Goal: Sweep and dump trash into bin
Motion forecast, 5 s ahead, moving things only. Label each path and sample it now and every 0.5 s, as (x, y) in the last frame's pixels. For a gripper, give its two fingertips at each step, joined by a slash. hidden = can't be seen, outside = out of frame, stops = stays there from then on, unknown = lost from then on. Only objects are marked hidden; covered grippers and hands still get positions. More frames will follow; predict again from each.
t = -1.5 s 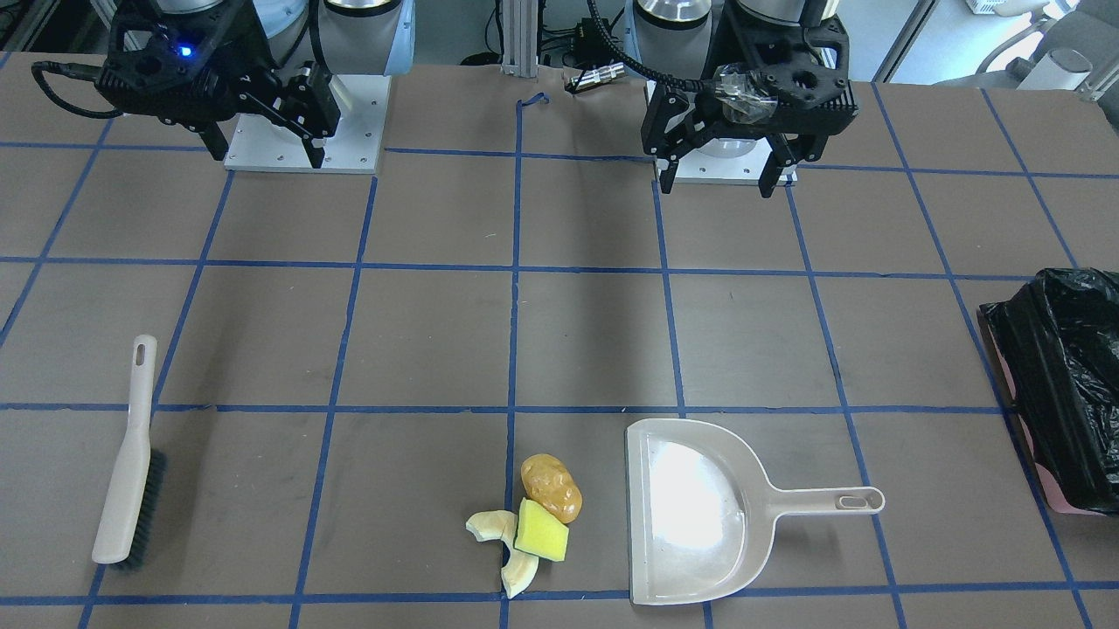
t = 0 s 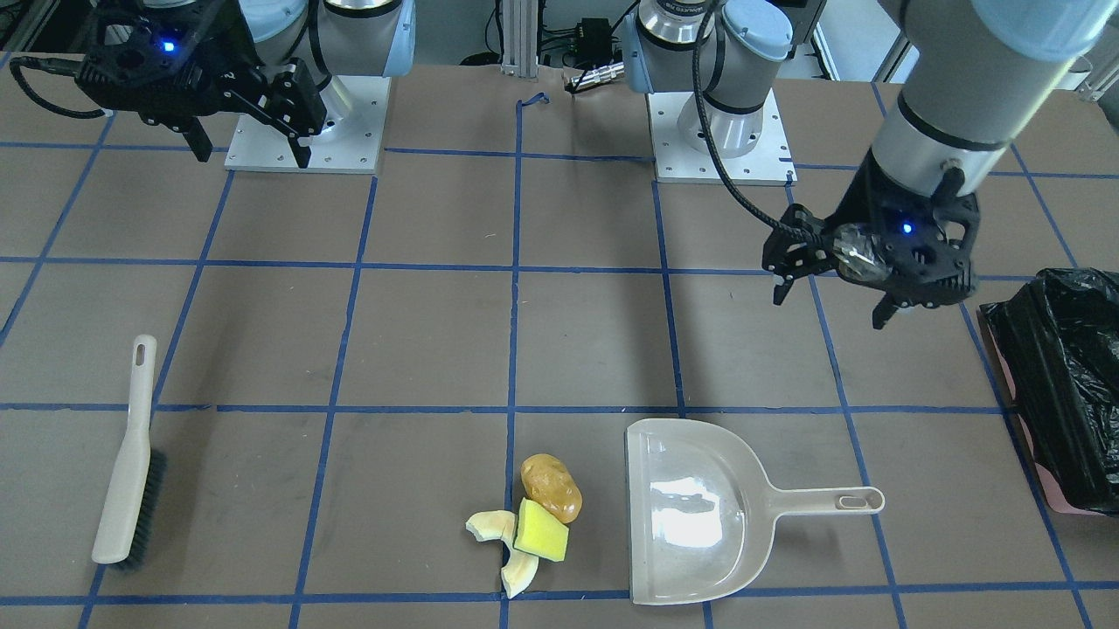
white hand brush: (131, 468) (131, 468) (131, 468) (131, 468) (131, 468) (131, 468) (131, 468) (131, 468) (134, 468) (145, 469) (156, 470)
white dustpan: (713, 508) (713, 508) (713, 508) (713, 508) (713, 513) (712, 523) (706, 527) (695, 525) (687, 524) stops
robot's left gripper: (910, 382)/(822, 350) (923, 465)/(853, 409) (879, 509)/(841, 436) (862, 548)/(832, 478) (838, 547)/(813, 481) (824, 526)/(810, 489) (818, 518)/(808, 493) (798, 516)/(790, 490) stops
robot's right gripper: (245, 167)/(147, 164) (129, 205)/(29, 210) (134, 284)/(49, 294) (144, 317)/(68, 325) (158, 337)/(86, 346) (168, 349)/(99, 358) (173, 362)/(110, 369) (167, 368)/(120, 372) (175, 373)/(135, 375) (153, 379)/(134, 381) (174, 378)/(154, 379)

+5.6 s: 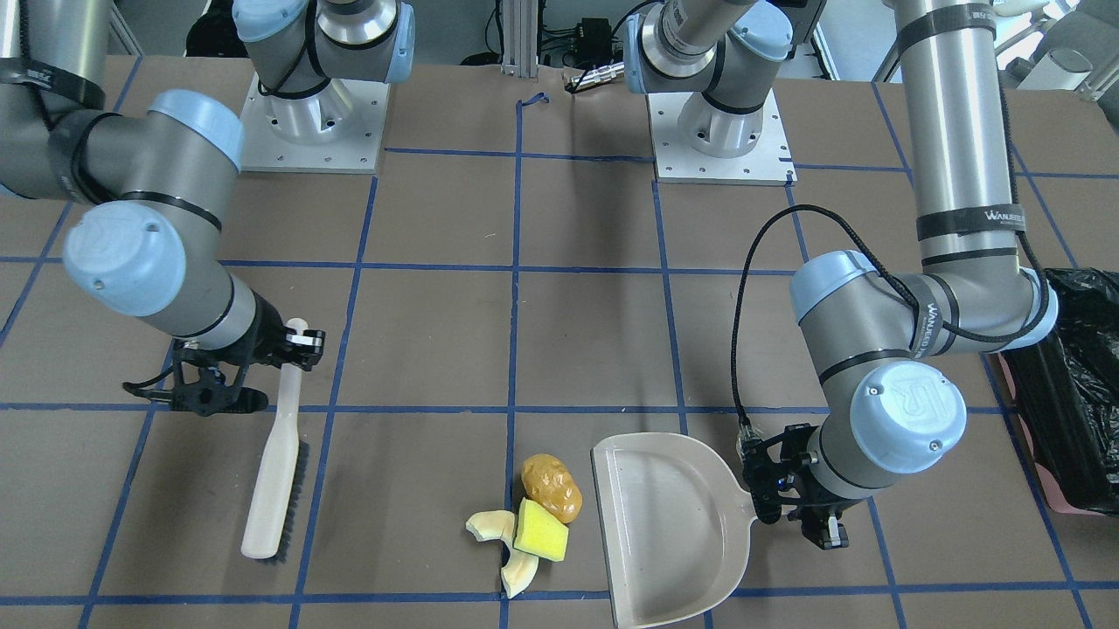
white hand brush: (278, 456) (342, 457) (405, 459) (464, 464) (517, 473) (570, 475) (623, 462) (664, 451) (618, 456) (572, 460) (527, 474)
brown potato: (551, 486) (551, 486) (551, 486) (562, 486) (584, 486) (613, 489) (660, 497) (701, 505) stops
yellow sponge: (542, 531) (542, 531) (542, 531) (556, 534) (582, 540) (612, 545) (648, 552) (680, 557) stops
pale curved melon slice: (504, 549) (504, 549) (504, 549) (520, 555) (551, 567) (577, 571) (595, 561) (610, 552) stops
robot's right gripper: (317, 361)/(298, 361) (411, 343)/(393, 341) (458, 355)/(440, 353) (491, 369)/(473, 367) (531, 377)/(514, 374) (609, 385)/(592, 381) (664, 367)/(646, 362) (712, 355)/(694, 351) (699, 339)/(680, 334) (636, 346)/(617, 340) (548, 363)/(528, 359)

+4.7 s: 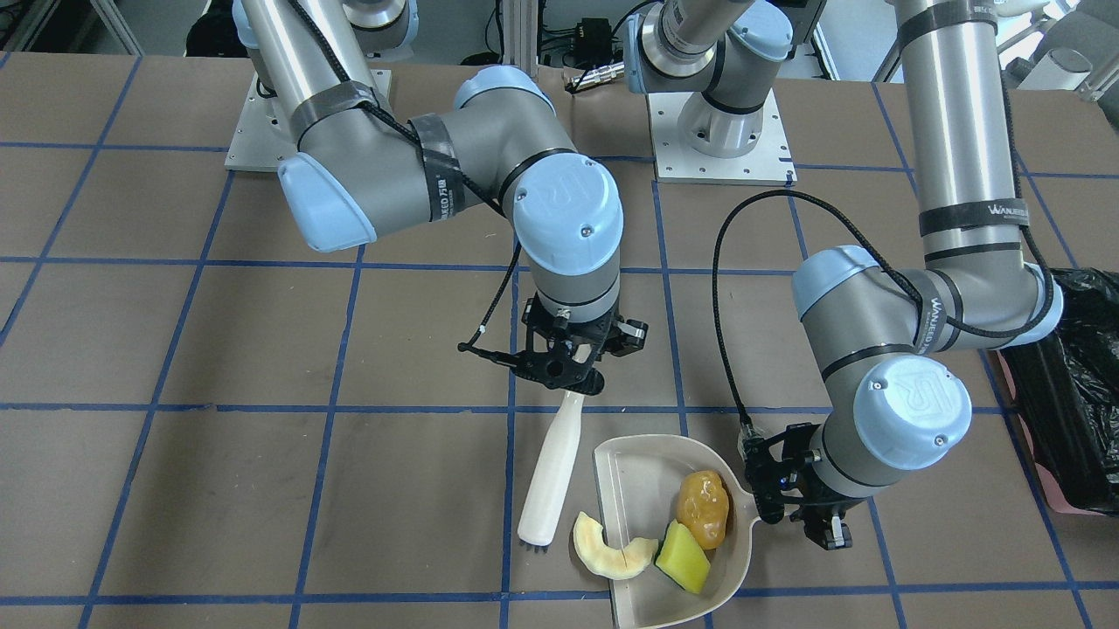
white hand brush: (556, 461) (511, 480) (526, 518) (562, 530) (601, 535) (617, 535) (563, 541) (405, 525) (243, 507) (114, 493) (109, 494)
white dustpan: (687, 526) (687, 526) (687, 526) (687, 526) (687, 526) (687, 526) (687, 526) (747, 517) (810, 508) (888, 486) (1019, 412)
brown potato: (703, 507) (703, 507) (703, 507) (704, 505) (706, 504) (706, 503) (706, 503) (762, 490) (821, 477) (894, 451) (1024, 379)
yellow sponge: (684, 557) (684, 557) (684, 557) (688, 562) (694, 567) (696, 570) (694, 568) (758, 558) (825, 548) (878, 540) hidden
pale curved melon slice: (610, 552) (610, 552) (610, 552) (625, 548) (645, 544) (652, 542) (642, 542) (701, 534) (764, 527) (845, 506) (998, 436)
robot's left gripper: (794, 516)/(786, 490) (794, 517)/(786, 491) (794, 517)/(786, 491) (794, 516)/(786, 490) (793, 516)/(785, 490) (794, 516)/(786, 490) (794, 516)/(786, 490) (789, 515)/(781, 489) (834, 506)/(823, 480) (1019, 463)/(1003, 436) outside
robot's right gripper: (604, 350)/(585, 345) (534, 370)/(514, 367) (543, 408)/(524, 407) (566, 434)/(547, 433) (610, 432)/(592, 431) (642, 418)/(623, 417) (589, 418)/(569, 416) (446, 420)/(424, 419) (245, 398)/(223, 399) (146, 392)/(125, 392) (142, 396)/(121, 396)

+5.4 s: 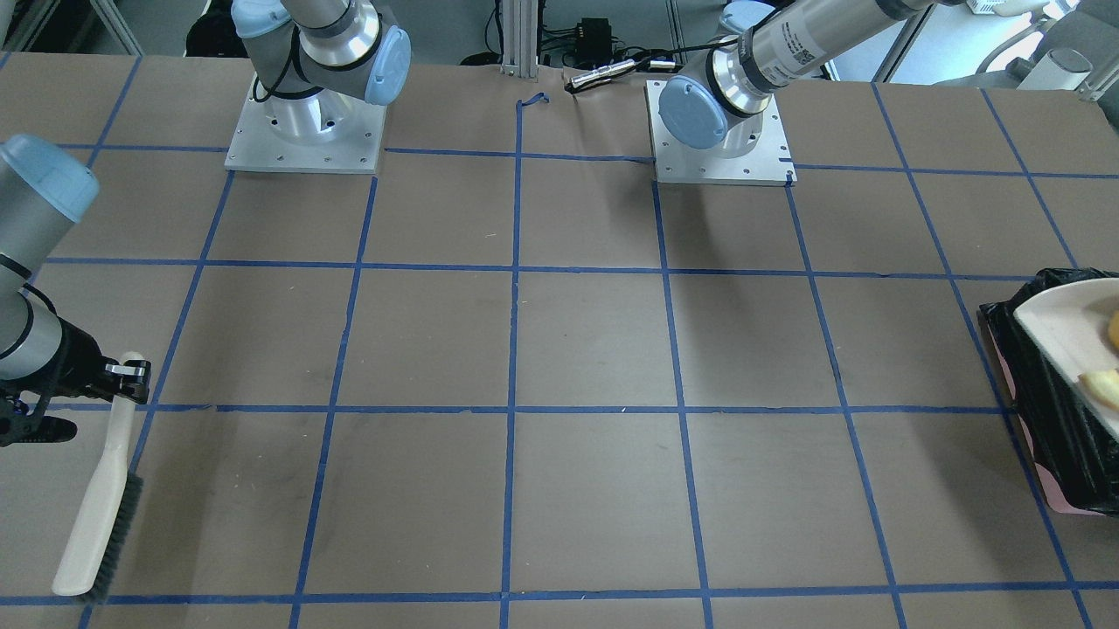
white hand brush: (105, 494) (113, 489) (122, 483) stops
white dustpan: (1112, 360) hidden hidden hidden hidden hidden hidden hidden (1065, 466) (910, 494) (755, 523)
brown potato: (1117, 327) hidden hidden hidden hidden (1067, 344) (1066, 343) (1066, 342) (1065, 341) hidden hidden
pale curved melon slice: (1107, 386) hidden hidden hidden hidden (1114, 470) hidden hidden hidden hidden hidden
robot's left gripper: outside outside outside outside outside outside outside outside outside (1014, 527)/(1001, 497) (863, 531)/(856, 503)
robot's right gripper: (148, 396)/(128, 397) (157, 392)/(137, 392) (162, 389)/(143, 389) (170, 389)/(116, 389) (146, 368)/(69, 367) (145, 333)/(66, 331) (154, 313)/(79, 304) (161, 309)/(86, 302) (189, 302)/(103, 294) (250, 281)/(159, 278) (262, 245)/(170, 244)

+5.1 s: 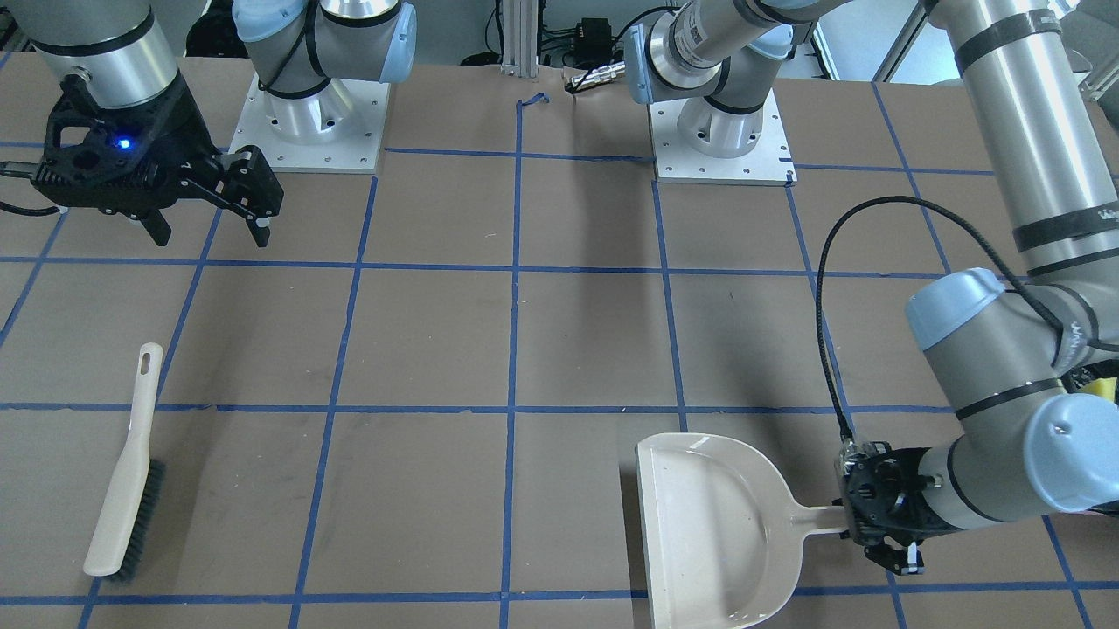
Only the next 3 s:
robot's left gripper: (851, 533)/(844, 505) (822, 523)/(816, 497) (825, 532)/(814, 483) (841, 540)/(817, 463) (815, 469)/(774, 391) (820, 358)/(750, 297) (805, 279)/(723, 249)
robot's right gripper: (263, 243)/(172, 242) (281, 234)/(191, 235) (289, 230)/(199, 232) (287, 226)/(195, 227) stops

